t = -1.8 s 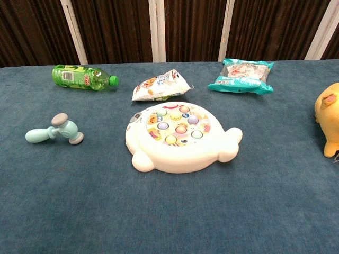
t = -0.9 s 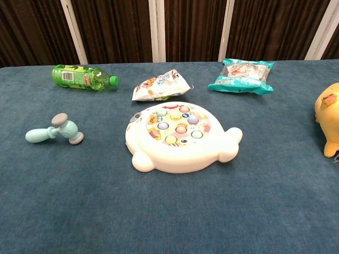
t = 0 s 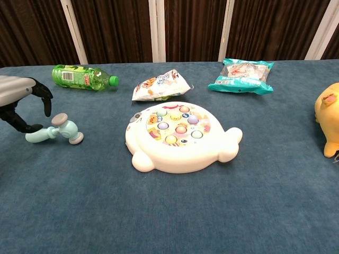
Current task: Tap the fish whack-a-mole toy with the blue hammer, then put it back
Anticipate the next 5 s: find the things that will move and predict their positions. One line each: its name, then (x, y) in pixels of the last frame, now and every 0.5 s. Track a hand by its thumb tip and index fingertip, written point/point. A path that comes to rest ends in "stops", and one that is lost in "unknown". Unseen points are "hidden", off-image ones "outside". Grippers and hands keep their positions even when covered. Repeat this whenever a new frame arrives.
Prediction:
light blue toy hammer: (56, 131) (56, 131) (56, 131) (56, 131) (56, 130) (56, 126) (59, 119) (70, 106) (106, 81) (150, 74) (151, 86)
five-fingered robot hand: (42, 126)/(48, 116) (53, 134)/(57, 120) (57, 135)/(62, 120) (59, 136)/(64, 120) (58, 135)/(63, 120) (59, 131)/(63, 117) (62, 124)/(65, 110) (73, 112)/(76, 97) (110, 87)/(114, 72) (155, 79)/(161, 64) (157, 90)/(165, 77)

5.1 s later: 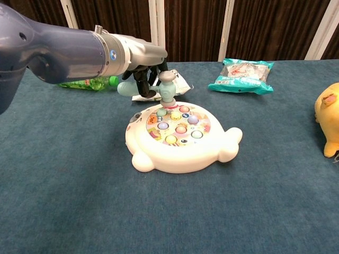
light blue toy hammer: (150, 89) (145, 96) (145, 97) (152, 91) (155, 96) (157, 100) (152, 91) (123, 87) (76, 105) (61, 122) (63, 127)
five-fingered robot hand: (156, 93)/(164, 79) (151, 99)/(159, 86) (150, 101)/(158, 87) (158, 96)/(166, 81) (160, 101)/(169, 87) (162, 105)/(170, 91) (158, 96)/(166, 81) (128, 91)/(136, 76) (81, 110)/(87, 95) (66, 126)/(73, 112) (68, 132)/(74, 117)

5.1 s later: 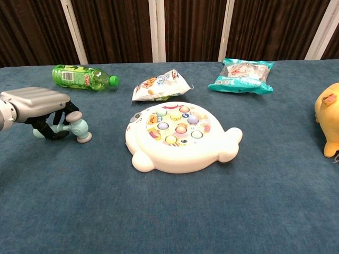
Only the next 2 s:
five-fingered robot hand: (69, 133)/(75, 117) (67, 134)/(74, 118) (64, 137)/(74, 118) (57, 147)/(77, 116) (54, 142)/(82, 97)

